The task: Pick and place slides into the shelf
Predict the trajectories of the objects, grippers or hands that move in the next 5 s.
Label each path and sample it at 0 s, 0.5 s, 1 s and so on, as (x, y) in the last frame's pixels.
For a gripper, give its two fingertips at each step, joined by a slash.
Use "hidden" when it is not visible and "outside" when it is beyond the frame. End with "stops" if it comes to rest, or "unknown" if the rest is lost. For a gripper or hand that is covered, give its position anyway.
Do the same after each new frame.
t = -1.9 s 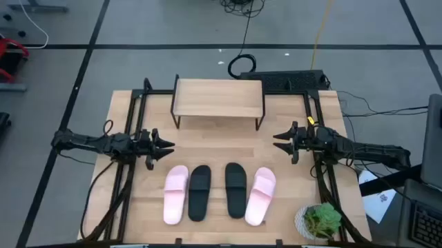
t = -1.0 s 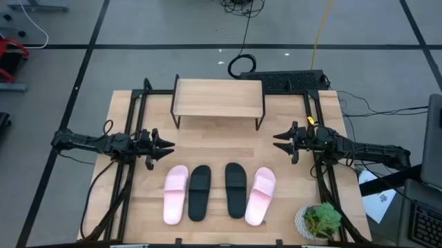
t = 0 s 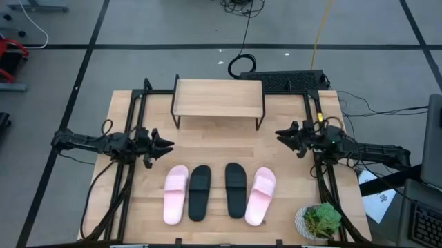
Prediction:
robot's left gripper: (174, 144)/(174, 149) (157, 129)/(153, 133) (147, 119)/(142, 123) (169, 139)/(166, 143) (185, 191)/(185, 195) (162, 208)/(166, 212) (165, 201)/(170, 205) (161, 195)/(166, 198) (163, 191)/(168, 195) (164, 192)/(169, 195) (170, 186)/(174, 191)
robot's right gripper: (276, 138)/(275, 133) (315, 125)/(311, 118) (324, 122)/(320, 115) (331, 125)/(325, 115) (316, 124)/(310, 114) (309, 126)/(303, 116) (308, 126)/(302, 116) (308, 125)/(302, 115) (304, 115)/(300, 105) (304, 115)/(300, 105) (303, 111)/(299, 102)

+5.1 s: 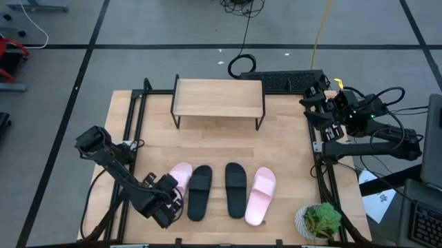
pink slide sandal: (178, 192) (178, 192) (178, 192) (178, 192) (178, 192) (178, 192) (178, 192) (178, 192) (177, 192) (173, 192) (186, 154)
robot's left gripper: (169, 187)/(174, 191) (168, 189)/(172, 195) (171, 186)/(173, 192) (166, 190)/(168, 196) (173, 189)/(174, 195) (176, 188)/(177, 194) (177, 185)/(178, 191) (175, 182)/(176, 187) (174, 180)/(175, 183) (167, 183)/(167, 183) (180, 137)/(180, 137)
robot's right gripper: (303, 111)/(299, 102) (301, 110)/(298, 100) (301, 110)/(298, 100) (292, 112)/(289, 103) (279, 115)/(277, 106) (279, 115)/(277, 106) (279, 115)/(277, 106) (279, 115)/(277, 106) (279, 115)/(277, 106) (278, 108)/(278, 100) (284, 101)/(283, 92)

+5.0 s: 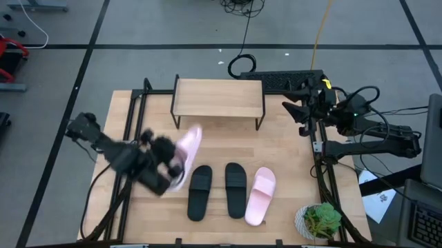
pink slide sandal: (185, 158) (191, 107) (192, 87) (191, 88) (189, 88) (189, 89) (189, 90) (189, 92) (187, 94) stops
robot's left gripper: (178, 144)/(178, 144) (187, 77)/(187, 77) (189, 75)/(189, 75) (185, 77)/(185, 77) (186, 76)/(186, 76) (187, 77)/(187, 77) (186, 78)/(186, 78) (185, 80)/(185, 80) (183, 83)/(183, 83) (184, 87)/(185, 89) (184, 85)/(185, 91)
robot's right gripper: (283, 101)/(283, 92) (285, 88)/(286, 81) (286, 80)/(289, 73) stops

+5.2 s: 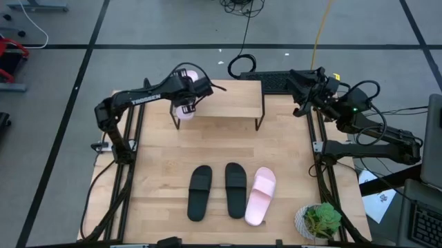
robot's left gripper: (184, 84)/(186, 92) (184, 90)/(187, 100) (186, 113)/(190, 123) (191, 130)/(196, 140) (196, 140)/(200, 149) (215, 162)/(216, 172) (250, 179)/(251, 190) (262, 187)/(262, 197) (261, 192)/(260, 202) (261, 184)/(260, 194) (260, 185)/(259, 195)
robot's right gripper: (288, 78)/(291, 71) (289, 77)/(292, 70) (275, 122)/(272, 115) (281, 168)/(276, 164) (273, 183)/(272, 178) (261, 175)/(260, 170) (261, 143)/(260, 136) (277, 131)/(276, 124) (271, 134)/(270, 127) stops

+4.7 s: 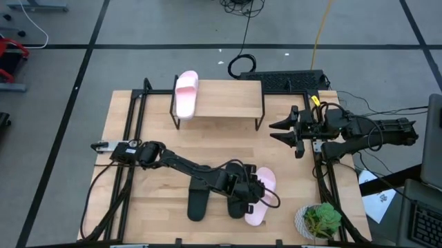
pink slide sandal: (260, 196) (260, 196) (260, 196) (260, 196) (261, 196) (261, 194) (263, 190) (271, 182) (259, 152) (233, 102) (212, 97)
robot's left gripper: (261, 183)/(260, 192) (258, 188)/(257, 197) (260, 187)/(259, 196) (261, 184)/(260, 193) (260, 179)/(259, 188) (259, 179)/(259, 186) (262, 182)/(262, 183) (272, 171)/(272, 171) (254, 140)/(254, 140) (230, 91)/(230, 91) (208, 84)/(208, 84)
robot's right gripper: (270, 134)/(270, 127) (270, 134)/(270, 127) (270, 131)/(270, 124) (270, 131)/(270, 124) (270, 131)/(270, 124) (270, 131)/(270, 124) (270, 131)/(270, 124) (273, 121)/(273, 114) (278, 114)/(279, 106) stops

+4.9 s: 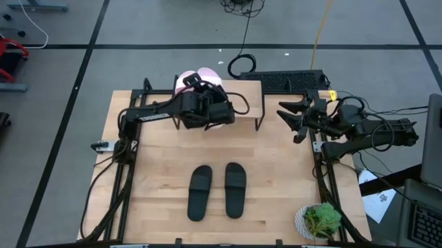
pink slide sandal: (211, 98) (217, 92) (227, 99) (239, 112) (220, 103) (211, 96) stops
robot's left gripper: (207, 84)/(207, 84) (219, 79)/(219, 79) (232, 71)/(232, 71) (238, 96)/(238, 96) (211, 91)/(211, 91) (202, 78)/(202, 78) (205, 84)/(205, 84) (204, 84)/(204, 84) stops
robot's right gripper: (277, 111)/(279, 104) (278, 111)/(280, 104) (278, 108)/(280, 101) (279, 105)/(282, 98) (286, 94)/(290, 88) stops

